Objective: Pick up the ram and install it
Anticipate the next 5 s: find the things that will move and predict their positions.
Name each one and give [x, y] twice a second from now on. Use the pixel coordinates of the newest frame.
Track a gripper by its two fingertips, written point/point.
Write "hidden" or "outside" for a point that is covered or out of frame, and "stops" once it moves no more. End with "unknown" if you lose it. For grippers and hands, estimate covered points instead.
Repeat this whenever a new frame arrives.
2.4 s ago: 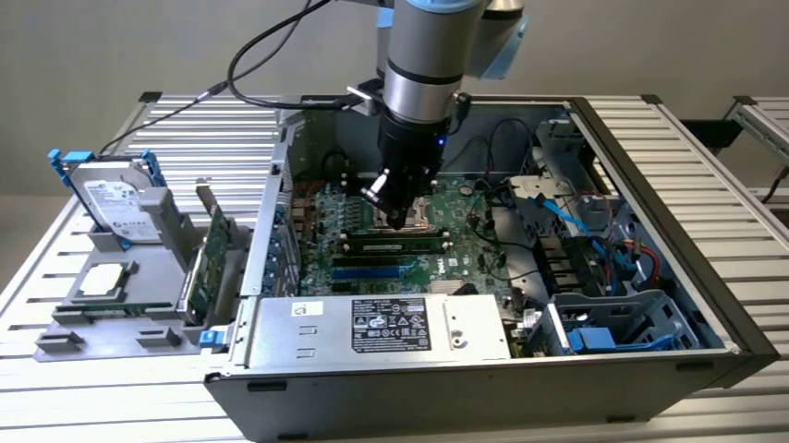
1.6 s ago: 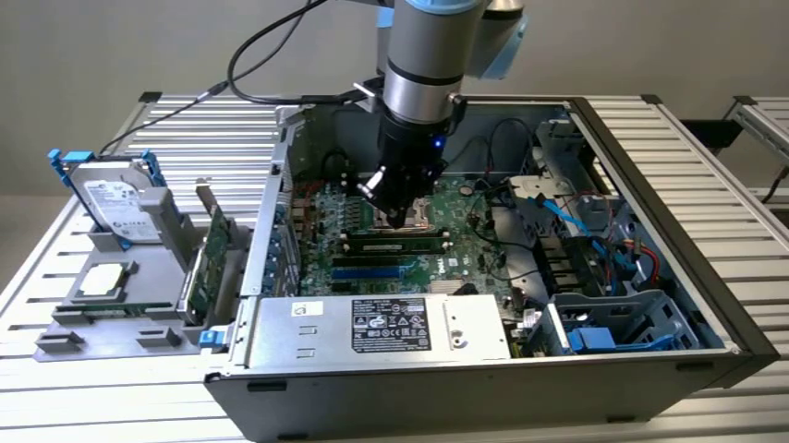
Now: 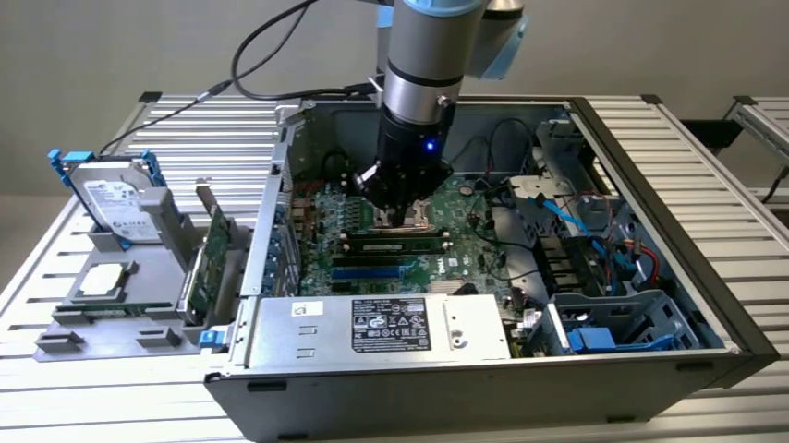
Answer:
gripper: [395, 221]/[395, 221] [396, 220]/[395, 221] [396, 220]/[396, 220] [397, 220]/[397, 220] [399, 222]/[398, 222] [400, 223]/[399, 223] [400, 225]/[400, 225] [401, 228]/[400, 228] [402, 231]/[401, 231] stops

